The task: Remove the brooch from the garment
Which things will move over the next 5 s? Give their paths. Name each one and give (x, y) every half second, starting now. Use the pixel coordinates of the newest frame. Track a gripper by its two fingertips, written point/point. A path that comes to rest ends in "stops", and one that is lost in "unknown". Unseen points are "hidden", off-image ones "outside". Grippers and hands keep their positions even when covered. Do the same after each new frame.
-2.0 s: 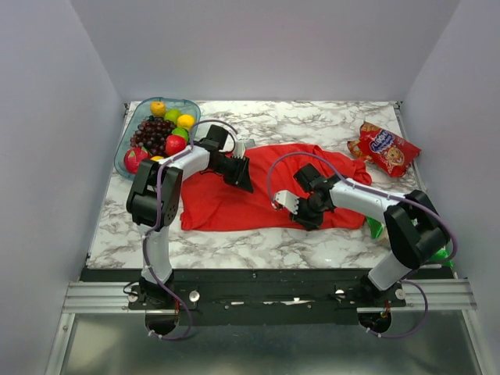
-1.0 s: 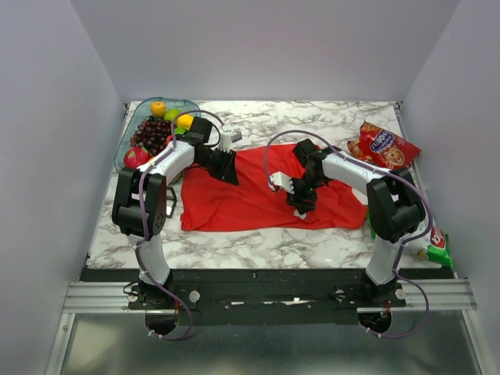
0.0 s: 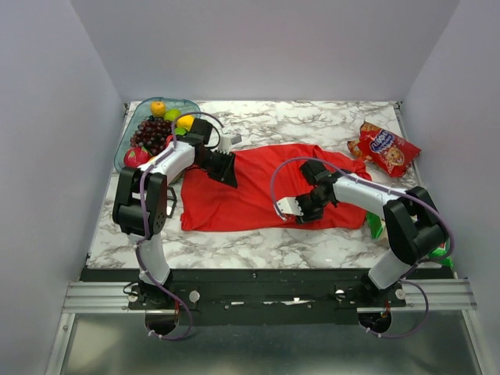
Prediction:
robot's left gripper: (235, 185)/(237, 186) (239, 186)/(242, 187) (240, 186)/(242, 187) (254, 187)/(257, 188) (281, 194)/(283, 195) (300, 201)/(302, 202) (295, 207)/(297, 208) (290, 216)/(293, 217) (293, 217)/(296, 218) (295, 216)/(297, 216) (294, 213)/(296, 213)
robot's right gripper: (305, 220)/(300, 211) (304, 221)/(297, 207) (300, 221)/(296, 213) (299, 213)/(298, 210) (304, 181)/(304, 180) (323, 189)/(328, 187) (320, 192)/(328, 191) (311, 205)/(318, 206) (304, 209)/(310, 212) (299, 210)/(301, 211) (300, 209)/(300, 209)

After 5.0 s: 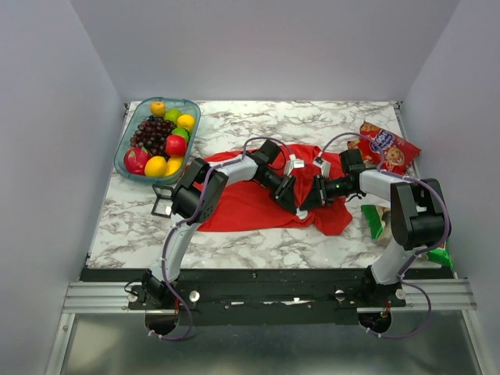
round white brooch: (302, 213) (302, 213) (300, 213) (295, 198) (298, 190) (298, 189) (298, 189) (298, 190) stops
robot's left gripper: (294, 212)/(296, 213) (299, 211)/(299, 211) (297, 210)/(297, 210) (291, 192)/(291, 192) (294, 189)/(294, 189) (295, 188)/(295, 188) (293, 188)/(295, 188) (286, 177)/(289, 180) (297, 185)/(297, 186) (293, 190)/(293, 190) (293, 185)/(293, 185)
robot's right gripper: (300, 208)/(300, 208) (300, 207)/(300, 207) (303, 198)/(308, 198) (307, 192)/(310, 190) (301, 196)/(303, 195) (300, 196)/(301, 195) (301, 195)/(301, 195) (301, 193)/(301, 193) (301, 192)/(301, 192) (300, 193)/(302, 193) (300, 188)/(305, 188)

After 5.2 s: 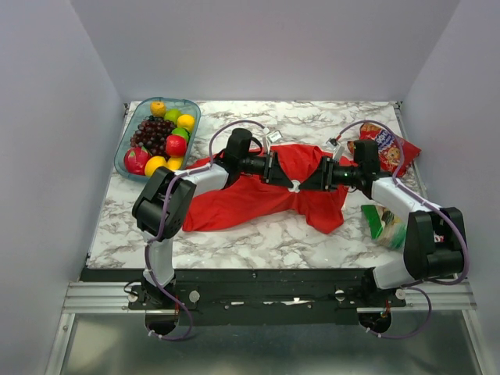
round white brooch: (295, 186) (295, 185) (295, 184) (295, 184) (295, 181) (291, 184) (281, 173) (275, 147) (275, 136) stops
robot's left gripper: (293, 185)/(293, 185) (294, 184)/(294, 184) (294, 183)/(294, 183) (294, 184)/(294, 184) (295, 180)/(295, 180) (295, 190)/(295, 190) (282, 180)/(282, 180) (268, 140)/(268, 140) (273, 124)/(273, 124) (269, 138)/(269, 138) (273, 133)/(273, 133)
robot's right gripper: (299, 187)/(303, 187) (298, 187)/(301, 187) (297, 187)/(300, 188) (297, 188)/(299, 189) (296, 185)/(297, 185) (298, 180)/(302, 177) (308, 189)/(314, 184) (307, 145)/(311, 140) (303, 135)/(306, 129) (291, 139)/(292, 133) (285, 143)/(288, 136)

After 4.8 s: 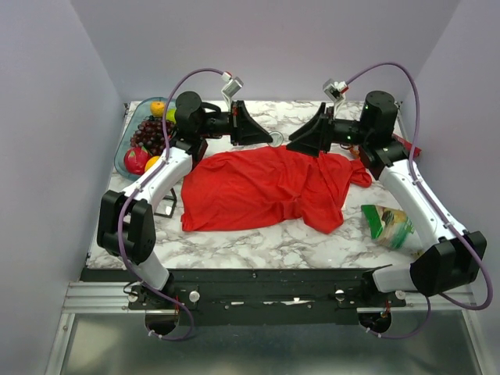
round white brooch: (275, 139) (276, 134) (276, 133) (276, 133) (276, 131) (276, 128) (276, 127) (277, 129) (277, 141) (263, 156) (212, 184)
robot's left gripper: (272, 136)/(272, 136) (273, 132)/(273, 132) (274, 130)/(274, 130) (274, 130)/(274, 130) (274, 130)/(274, 130) (274, 126)/(274, 126) (274, 127)/(274, 127) (275, 128)/(275, 128) (275, 140)/(275, 140) (260, 156)/(260, 156) (211, 185)/(211, 185)
robot's right gripper: (287, 146)/(289, 137) (283, 139)/(287, 131) (274, 144)/(275, 137) (274, 140)/(275, 137) (274, 138)/(275, 136) (274, 131)/(277, 129) (275, 129)/(279, 128) (278, 128)/(282, 128) (299, 130)/(299, 121) (307, 168)/(310, 161) (329, 198)/(329, 193)

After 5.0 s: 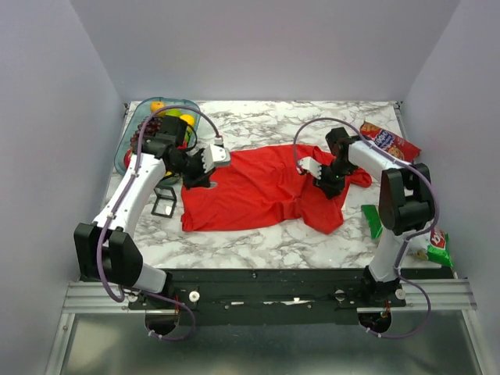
round white brooch: (212, 184) hidden hidden hidden hidden hidden hidden (166, 208) stops
robot's left gripper: (211, 185)/(211, 185) (150, 211)/(150, 211) (153, 201)/(153, 201) (159, 199)/(159, 199) (162, 198)/(162, 198) (165, 201)/(166, 204) (165, 202)/(171, 222) (176, 186)/(184, 208) (178, 145)/(199, 154) (179, 137)/(201, 141) (183, 129)/(207, 131)
robot's right gripper: (329, 198)/(329, 194) (342, 191)/(344, 186) (338, 190)/(342, 179) (337, 188)/(342, 176) (336, 187)/(341, 176) (336, 187)/(340, 176) (335, 187)/(340, 175) (327, 176)/(335, 161) (327, 107)/(348, 98) (327, 119)/(349, 109) (325, 104)/(351, 94)

